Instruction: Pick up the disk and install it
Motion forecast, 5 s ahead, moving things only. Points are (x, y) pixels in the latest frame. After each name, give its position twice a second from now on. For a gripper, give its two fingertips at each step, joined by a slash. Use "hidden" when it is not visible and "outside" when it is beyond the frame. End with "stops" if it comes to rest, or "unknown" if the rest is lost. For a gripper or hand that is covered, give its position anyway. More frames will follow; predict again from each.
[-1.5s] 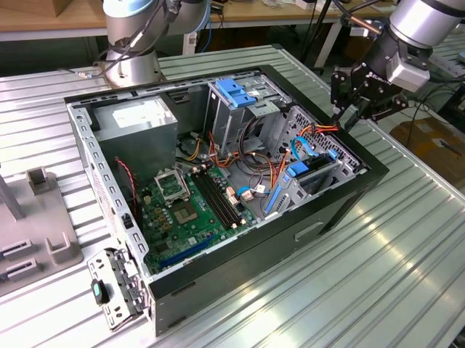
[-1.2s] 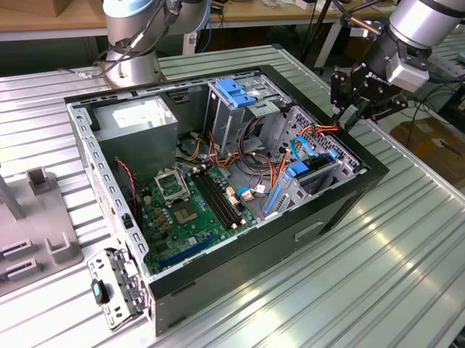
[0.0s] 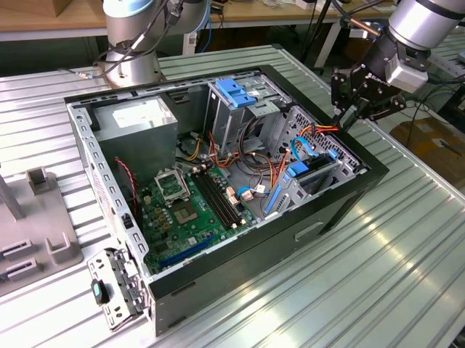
gripper: (335, 121)/(347, 126) (337, 122)/(345, 126) (337, 122)/(345, 126) (339, 124)/(343, 125) (339, 124)/(343, 125) (339, 124)/(343, 125) (341, 121)/(344, 122) (343, 117)/(347, 119) (345, 114)/(349, 116) (345, 114)/(348, 116) (338, 117)/(341, 118)

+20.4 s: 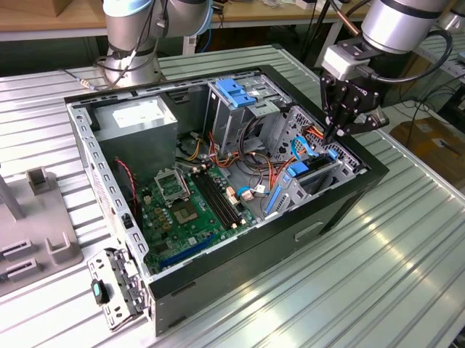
black power cable connector: (324, 142) (323, 143) (322, 144) (322, 146) (321, 147) (321, 148) (320, 150) (320, 151) stops
gripper: (330, 135)/(333, 138) (329, 136)/(332, 138) (328, 137)/(330, 140) (328, 139)/(330, 142) (327, 141)/(330, 143) (327, 141)/(329, 144) (326, 143)/(328, 146) stops

